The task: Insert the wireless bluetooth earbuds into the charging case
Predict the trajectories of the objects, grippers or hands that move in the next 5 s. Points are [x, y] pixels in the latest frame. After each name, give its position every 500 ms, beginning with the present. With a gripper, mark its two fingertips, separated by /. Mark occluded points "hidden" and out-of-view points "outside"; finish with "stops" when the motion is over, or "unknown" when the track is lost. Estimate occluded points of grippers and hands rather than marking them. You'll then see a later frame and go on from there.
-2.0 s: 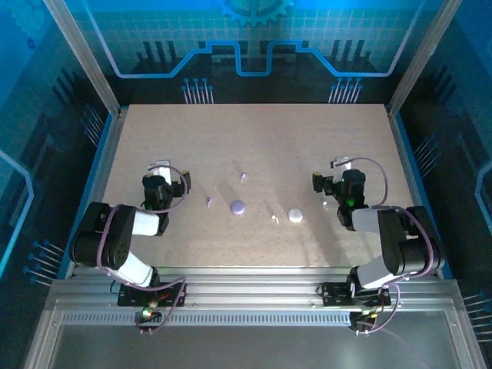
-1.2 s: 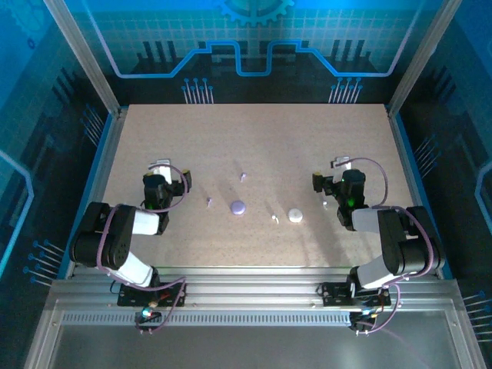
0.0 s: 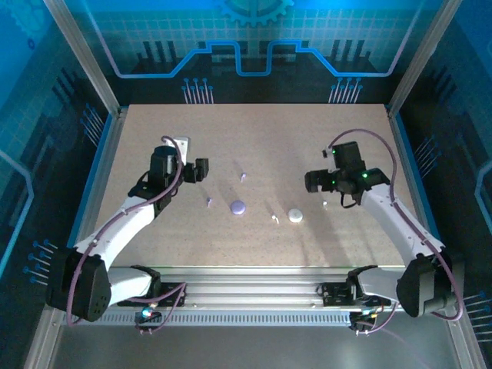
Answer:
white round charging case: [295, 215] [295, 215] [295, 216] [294, 217] [294, 213] [291, 205] [284, 199] [274, 195] [269, 193] hidden hidden
robot's left gripper: [179, 158]/[203, 160] [178, 178]/[201, 177] [180, 180]/[203, 178] [180, 180]/[203, 179] [180, 181]/[203, 179] [207, 187]/[224, 191] [247, 201]/[256, 212] [259, 198]/[266, 210] [261, 193]/[268, 204] [261, 190]/[267, 199] [261, 191]/[267, 198]
robot's right gripper: [311, 181]/[339, 178] [299, 212]/[319, 209] [287, 216]/[304, 213] [285, 217]/[301, 213] [288, 216]/[299, 214] [290, 209]/[301, 209] [275, 186]/[285, 188] [266, 189]/[275, 191] [264, 188]/[273, 190] [262, 191]/[272, 193] [260, 190]/[269, 192]

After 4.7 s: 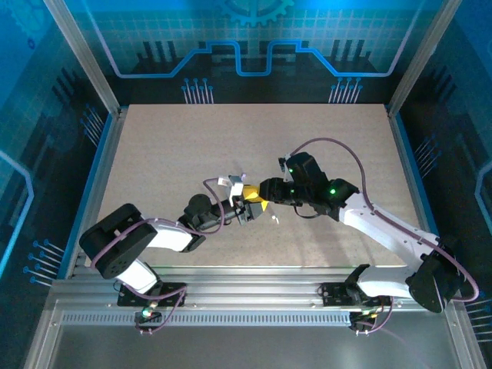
white round charging case: hidden hidden [265, 191] [265, 191] [266, 194] [266, 195] [266, 196] [267, 200] [268, 209] [265, 213] [262, 216]
robot's left gripper: [261, 191]/[267, 199] [262, 192]/[266, 198] [263, 191]/[266, 194] [263, 190]/[265, 194] [264, 195]/[265, 200] [264, 195]/[265, 200] [264, 195]/[265, 200] [259, 188]/[265, 210] [253, 199]/[258, 222] [257, 207]/[259, 227] [260, 210]/[262, 226]
robot's right gripper: [261, 191]/[271, 193] [260, 190]/[269, 192] [260, 186]/[276, 186] [283, 191]/[292, 178] [279, 198]/[278, 181] [273, 199]/[270, 185] [269, 196]/[268, 191] [272, 197]/[272, 194] [271, 212]/[271, 207] [268, 217]/[267, 212] [264, 219]/[263, 215]

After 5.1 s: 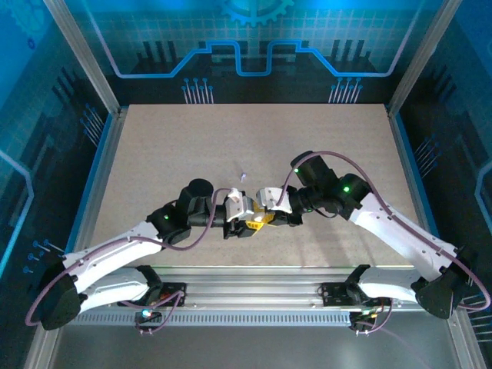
white round charging case: [261, 216] [262, 216] [263, 215] [264, 213] [263, 213] [261, 212] [251, 209] [240, 203] [237, 205] stops
robot's left gripper: [261, 212]/[262, 225] [262, 216]/[262, 222] [262, 215]/[263, 221] [263, 214]/[264, 220] [264, 213]/[264, 220] [263, 214]/[264, 220] [252, 210]/[254, 216] [239, 205]/[242, 211] [237, 207]/[240, 212] stops
robot's right gripper: [264, 219]/[263, 215] [264, 221]/[263, 211] [270, 219]/[270, 205] [267, 220]/[268, 206] [270, 213]/[271, 200] [271, 204]/[274, 191] [277, 187]/[286, 178] [276, 207]/[285, 204] [272, 215]/[281, 212] [272, 216]/[280, 213] [273, 218]/[279, 216]

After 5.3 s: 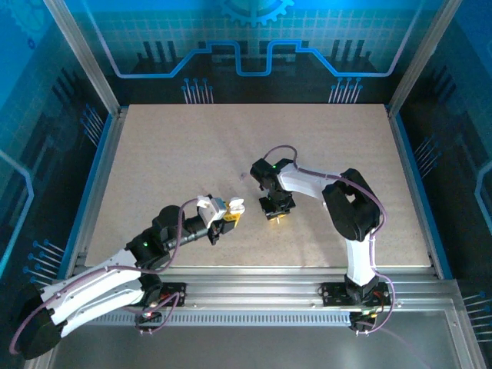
white round charging case: [236, 206] [240, 207] [244, 207] [248, 204] [251, 199] [250, 197] [248, 196] stops
white earbud: [278, 219] [278, 211] [278, 204] [272, 195] [260, 191] [251, 191] [249, 191] [247, 193] stops
robot's left gripper: [236, 209]/[239, 214] [237, 209]/[240, 214] [243, 210]/[246, 215] [249, 205]/[252, 210] [251, 199]/[254, 204] [250, 198]/[254, 202] [249, 197]/[253, 201] stops
robot's right gripper: [273, 218]/[279, 216] [276, 218]/[279, 217] [275, 203]/[278, 203] [273, 184]/[277, 184] [260, 188]/[264, 187] [251, 187]/[254, 187] [249, 188]/[252, 187] [247, 189]/[250, 188] [245, 194]/[248, 193] [245, 194]/[250, 191] [284, 184]/[291, 183]

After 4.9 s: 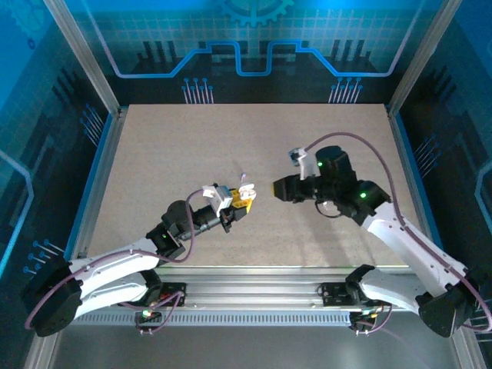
white round charging case: [247, 193] [248, 194] [247, 194] [247, 194] [247, 194] [247, 195] [250, 198] [258, 199] [265, 197] [270, 194] [273, 189]
white earbud: [246, 195] [246, 196] [246, 196] [245, 197] [245, 197] [246, 197] [249, 200] [257, 201] [263, 199] [268, 195] [270, 191]
white earbud: [325, 204] [325, 204] [325, 204] [325, 204] [325, 205] [325, 205] [323, 203] [315, 195] [308, 191] [299, 186] [285, 185]
robot's left gripper: [248, 194]/[251, 199] [248, 195]/[251, 200] [248, 196]/[251, 201] [248, 196]/[251, 201] [247, 196]/[251, 201] [247, 197]/[251, 202] [250, 199]/[253, 204] [259, 200]/[262, 205] [267, 200]/[270, 205] [271, 196]/[274, 201] [273, 191]/[276, 196]
robot's right gripper: [272, 187]/[279, 185] [312, 193]/[321, 194] [323, 196]/[331, 196] [323, 201]/[330, 199] [322, 204]/[328, 202] [321, 205]/[326, 204] [320, 204]/[324, 203] [312, 193]/[316, 193] [309, 184]/[312, 185] [300, 180]/[303, 181] [283, 176]/[286, 177]

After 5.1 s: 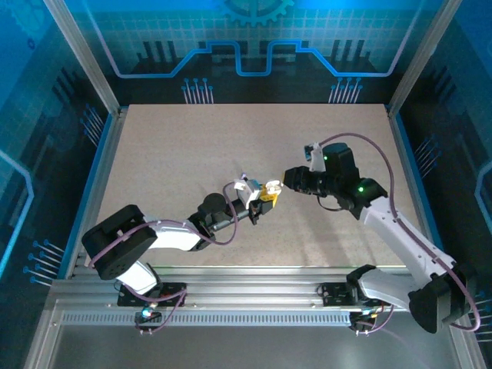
robot's right gripper: [283, 178]/[286, 179] [282, 181]/[284, 182] [278, 178]/[280, 179] [277, 180]/[279, 181] [278, 183]/[281, 184] [277, 184]/[280, 185] [276, 184]/[280, 185] [276, 183]/[281, 184] [277, 185]/[284, 185] [284, 181]/[294, 180] [287, 202]/[294, 182]

